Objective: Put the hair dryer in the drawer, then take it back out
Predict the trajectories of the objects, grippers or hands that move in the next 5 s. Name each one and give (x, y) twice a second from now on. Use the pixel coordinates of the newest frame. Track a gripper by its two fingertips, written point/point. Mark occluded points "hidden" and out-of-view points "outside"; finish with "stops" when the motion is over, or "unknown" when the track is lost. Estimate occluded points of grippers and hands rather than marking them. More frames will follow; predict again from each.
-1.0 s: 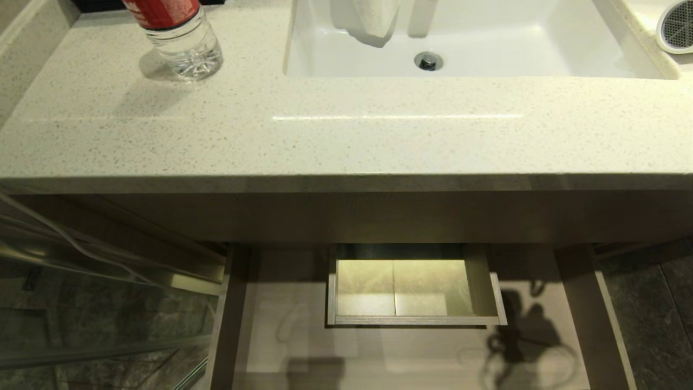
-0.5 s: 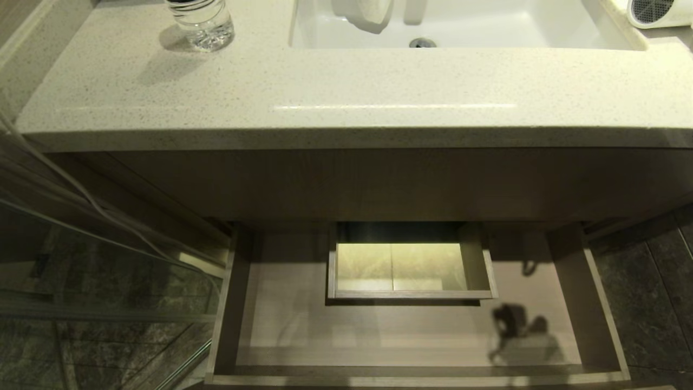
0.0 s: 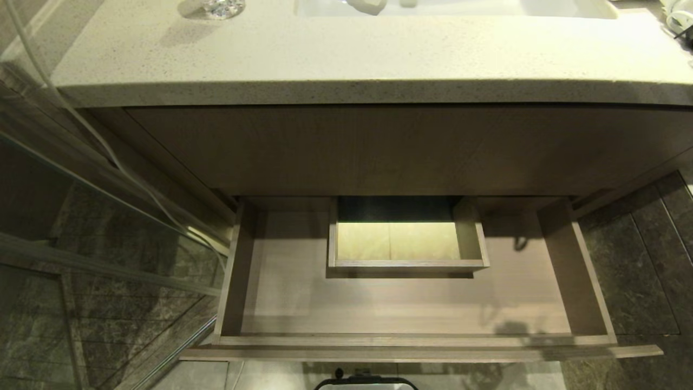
light wooden drawer: (413, 277) (411, 263) (415, 254) (420, 247) (425, 241) (427, 245) (430, 249) (430, 249) (430, 249) (430, 249) (427, 222)
robot's right gripper: outside outside outside outside outside outside outside outside outside (692, 372)/outside (676, 324)/(678, 324)

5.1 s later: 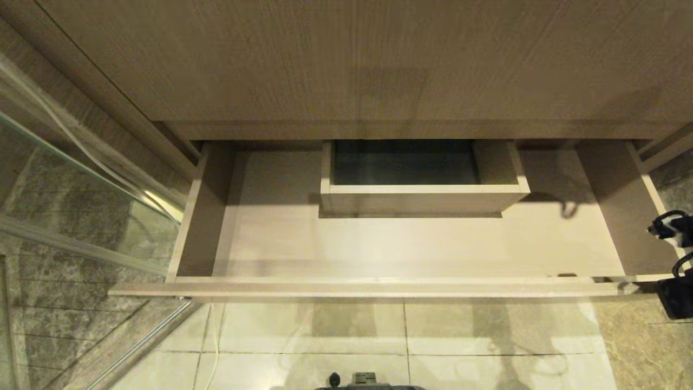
light wooden drawer: (426, 213) (419, 171) (416, 153) stops
robot's right gripper: (669, 304)/(671, 303) (650, 194)/(651, 194) (664, 204)/(666, 204) outside outside outside outside stops

